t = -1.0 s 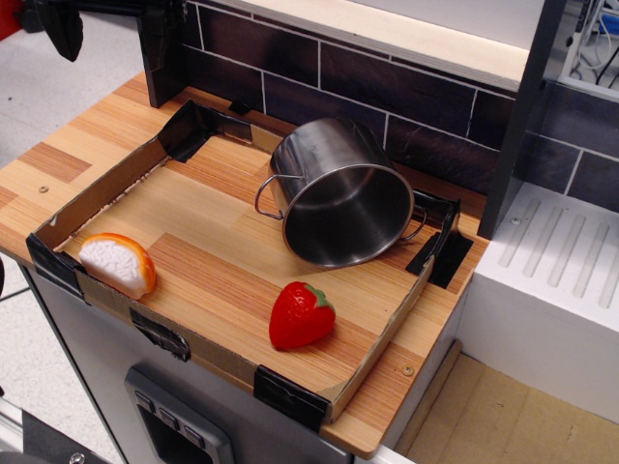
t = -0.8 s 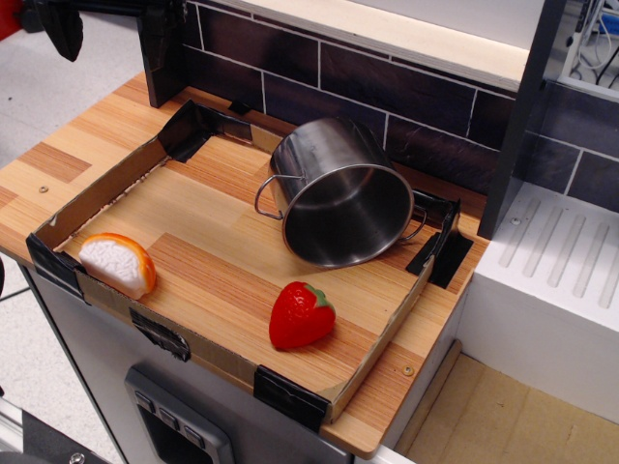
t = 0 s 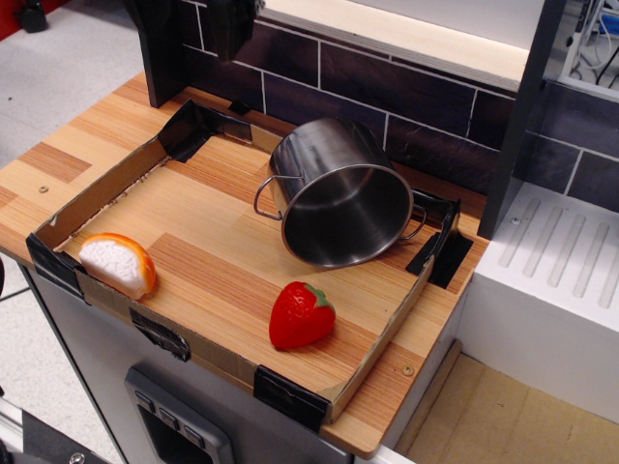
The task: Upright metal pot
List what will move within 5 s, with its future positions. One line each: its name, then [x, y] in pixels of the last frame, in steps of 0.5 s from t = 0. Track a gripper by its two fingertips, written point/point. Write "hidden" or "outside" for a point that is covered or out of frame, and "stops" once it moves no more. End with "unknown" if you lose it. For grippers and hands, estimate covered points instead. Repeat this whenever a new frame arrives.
metal pot: [339, 192] [339, 192] [339, 192] [339, 192] [339, 192] [339, 192] [345, 184] [317, 176] [285, 169] [262, 169] [240, 171]
black robot gripper: [155, 36]/[224, 61] [201, 77]/[266, 116] [245, 148]/[308, 201] [251, 156]/[315, 210] [254, 169]/[319, 222] [267, 180]/[320, 224] [290, 184]/[310, 204] [256, 165]/[285, 181] [215, 154]/[249, 162] [177, 161]/[223, 169] [146, 170]/[212, 179]

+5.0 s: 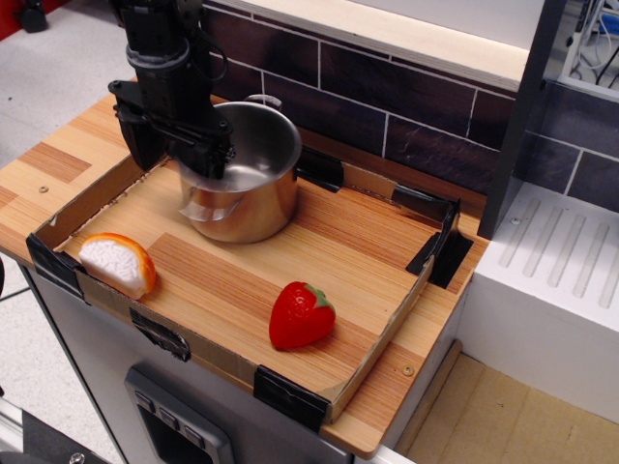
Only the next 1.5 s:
black robot gripper: [146, 170]/[212, 179] [145, 154]/[214, 171] [151, 120]/[215, 150] [175, 32]/[240, 60]

